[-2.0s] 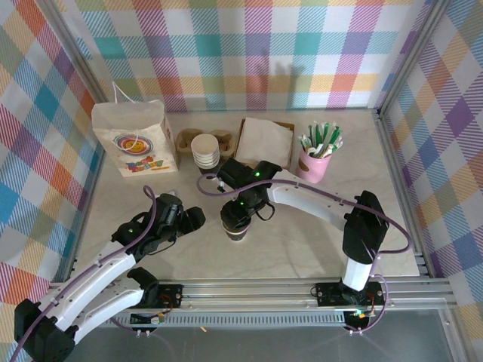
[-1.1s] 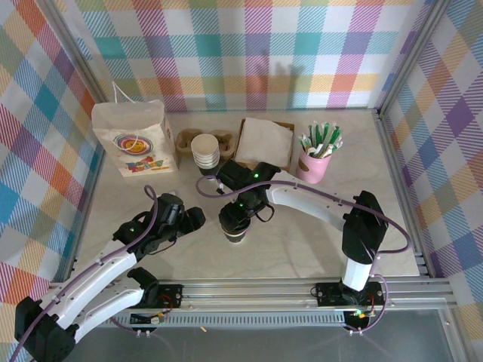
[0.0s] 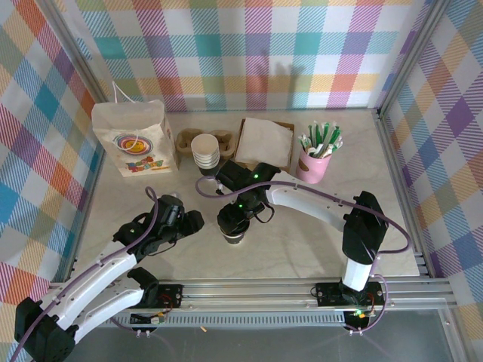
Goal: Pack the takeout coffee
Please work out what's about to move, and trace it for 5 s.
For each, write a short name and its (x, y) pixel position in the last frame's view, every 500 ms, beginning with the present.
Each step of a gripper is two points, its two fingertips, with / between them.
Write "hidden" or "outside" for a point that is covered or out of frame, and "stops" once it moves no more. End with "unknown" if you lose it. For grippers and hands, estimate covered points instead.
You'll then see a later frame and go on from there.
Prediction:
robot's left gripper: (187, 225)/(200, 219) (191, 229)/(199, 226) (204, 231)/(206, 231) (208, 230)/(210, 229) (202, 229)/(207, 226) (209, 227)/(214, 224) (212, 229)/(216, 226) (213, 229)/(217, 227) (210, 229)/(213, 226) (213, 230)/(216, 227) (214, 228)/(217, 225)
robot's right gripper: (227, 227)/(244, 215) (226, 228)/(244, 216) (224, 227)/(242, 216) (223, 226)/(240, 215) (230, 218)/(245, 209) (247, 211)/(257, 210) (243, 218)/(251, 217) (243, 219)/(250, 219) (240, 212)/(250, 212) (231, 215)/(244, 212) (231, 219)/(244, 215)

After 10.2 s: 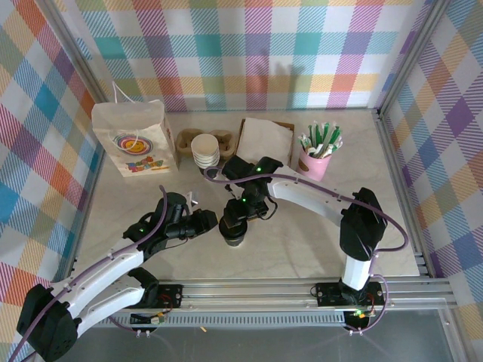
black paper coffee cup: (233, 232) (233, 232) (233, 232) (233, 232) (233, 232) (233, 232) (233, 232) (233, 232) (234, 230) (239, 223) (243, 216)
black plastic lid: (232, 225) (232, 225) (232, 225) (232, 225) (232, 225) (232, 225) (232, 225) (232, 225) (233, 224) (238, 217) (242, 210)
robot's left gripper: (214, 222)/(218, 220) (209, 220)/(215, 218) (197, 221)/(205, 219) (192, 224)/(201, 222) (191, 227)/(200, 225) (191, 227)/(201, 225) (191, 228)/(201, 225) (191, 228)/(201, 226) (191, 228)/(201, 225) (193, 224)/(203, 222) (199, 219)/(208, 217)
robot's right gripper: (232, 225)/(248, 220) (232, 221)/(247, 213) (231, 227)/(233, 203) (242, 233)/(235, 210) (241, 233)/(234, 212) (236, 233)/(229, 210) (237, 233)/(230, 211) (237, 234)/(231, 214) (237, 234)/(235, 214) (236, 220)/(248, 203) (237, 214)/(256, 201)

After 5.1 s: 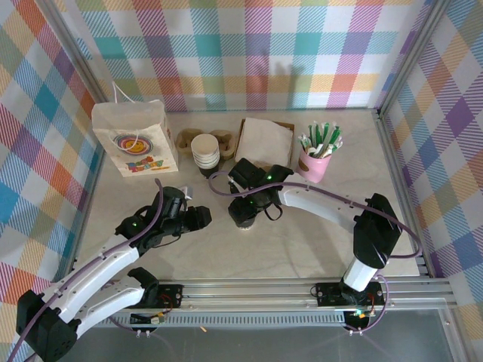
robot's left gripper: (200, 217)/(209, 215) (206, 213)/(215, 211) (216, 212)/(223, 209) (224, 215)/(229, 211) (226, 216)/(232, 212) (228, 216)/(233, 213) stops
robot's right gripper: (238, 215)/(257, 202) (237, 212)/(256, 199) (257, 189)/(267, 187) (251, 196)/(259, 196) (247, 198)/(257, 199) (246, 202)/(256, 203) stops

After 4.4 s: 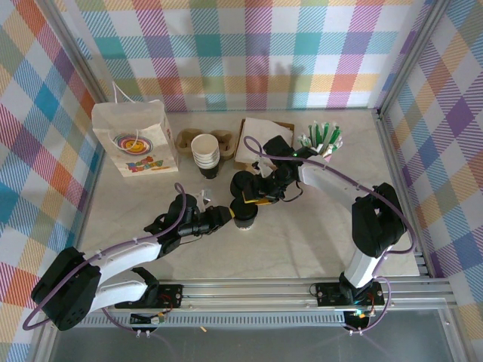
robot's left gripper: (230, 218)/(234, 215) (230, 218)/(234, 215) (229, 216)/(233, 214) (227, 215)/(232, 213) (219, 215)/(226, 213) (219, 219)/(225, 216) (227, 222)/(233, 219) (229, 225)/(236, 221) (232, 225)/(238, 222) (231, 225)/(238, 222) (220, 220)/(228, 218)
robot's right gripper: (245, 202)/(255, 204) (246, 203)/(255, 204) (246, 203)/(256, 204) (247, 205)/(258, 205) (248, 200)/(261, 198) (243, 211)/(255, 198) (242, 217)/(254, 202) (241, 216)/(253, 203) stops

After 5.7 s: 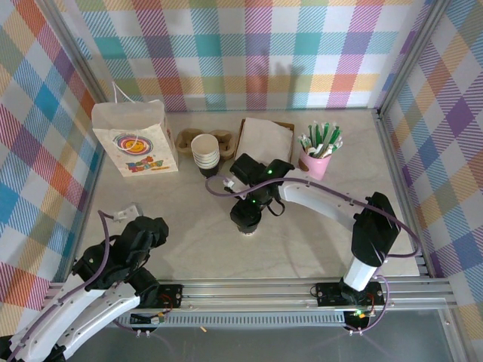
black paper coffee cup: (247, 219) (247, 219) (247, 219) (254, 219) (285, 217) (320, 210) (345, 198) (351, 173) stops
black plastic lid: (247, 213) (247, 213) (247, 213) (254, 213) (285, 211) (322, 204) (347, 192) (354, 166) stops
robot's left gripper: (149, 228)/(160, 222) (148, 229)/(160, 223) (149, 228)/(161, 223) (154, 221)/(167, 217) (175, 201)/(189, 199) (185, 189)/(199, 187) (182, 179)/(196, 176) (174, 171)/(187, 167) (171, 167)/(184, 162) (174, 151)/(187, 147) (182, 154)/(195, 147)
robot's right gripper: (239, 220)/(253, 203) (240, 222)/(253, 204) (241, 224)/(255, 205) (245, 222)/(258, 206) (281, 216)/(297, 207) (313, 206)/(332, 204) (345, 189)/(363, 192) (348, 163)/(366, 167) (346, 163)/(370, 169) (348, 160)/(374, 167) (355, 147)/(382, 153)

